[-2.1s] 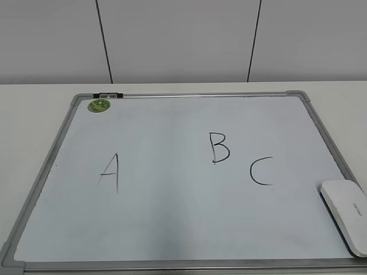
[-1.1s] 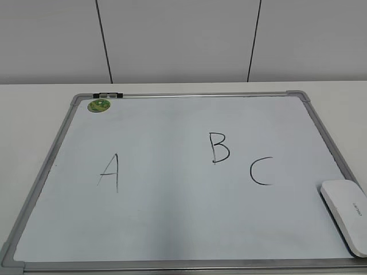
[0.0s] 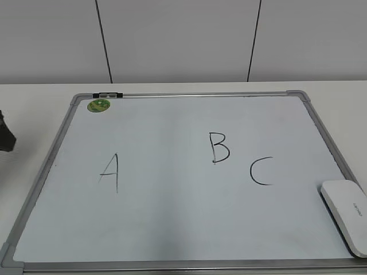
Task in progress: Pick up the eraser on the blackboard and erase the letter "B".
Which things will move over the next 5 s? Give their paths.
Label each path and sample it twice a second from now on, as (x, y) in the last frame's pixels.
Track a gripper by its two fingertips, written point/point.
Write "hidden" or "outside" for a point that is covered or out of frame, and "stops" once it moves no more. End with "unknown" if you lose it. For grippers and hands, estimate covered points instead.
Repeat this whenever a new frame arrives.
left gripper: (11, 151)/(0, 152) (40, 156)/(14, 158) (49, 159)/(31, 160) (50, 161)/(36, 162) (50, 163)/(41, 164) stops
right gripper: outside outside outside outside outside outside outside outside outside (344, 214)/(366, 212) (339, 220)/(366, 218)

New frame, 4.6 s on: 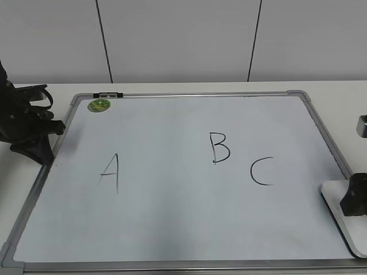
white board eraser: (353, 217) (353, 217) (353, 216) (350, 209) (312, 152) (252, 123) (237, 126) (229, 133) (222, 137) (218, 138) (216, 138)
right gripper: (344, 214)/(366, 212) (338, 222)/(366, 220) (335, 222)/(366, 219) (333, 212)/(366, 209) (293, 156)/(332, 150) (236, 127)/(271, 119) (224, 132)/(253, 121) (218, 140)/(242, 126) (213, 145)/(234, 129) (208, 146)/(230, 131) (207, 146)/(228, 131)

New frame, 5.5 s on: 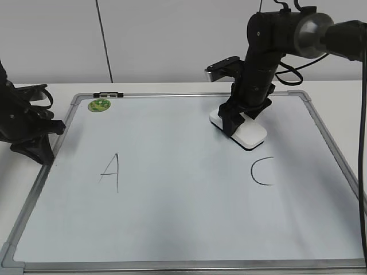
white board eraser: (239, 128) (226, 134) (197, 132) (222, 115) (278, 116) (325, 142) (322, 150) stops
left gripper: (50, 164)/(44, 164) (50, 164)/(44, 164) (50, 164)/(44, 164) (50, 164)/(44, 164) (50, 164)/(44, 164) (50, 164)/(44, 164) (50, 164)/(44, 164) (50, 164)/(43, 164) (52, 150)/(38, 151) (51, 106)/(26, 108) (37, 68)/(11, 70)
right gripper: (228, 136)/(251, 121) (216, 142)/(238, 126) (187, 141)/(210, 124) (211, 123)/(235, 106) (264, 122)/(293, 109) (308, 145)/(344, 140) (305, 154)/(342, 149) (306, 147)/(344, 144) (312, 119)/(350, 118) (330, 84)/(361, 83) (354, 63)/(366, 62)

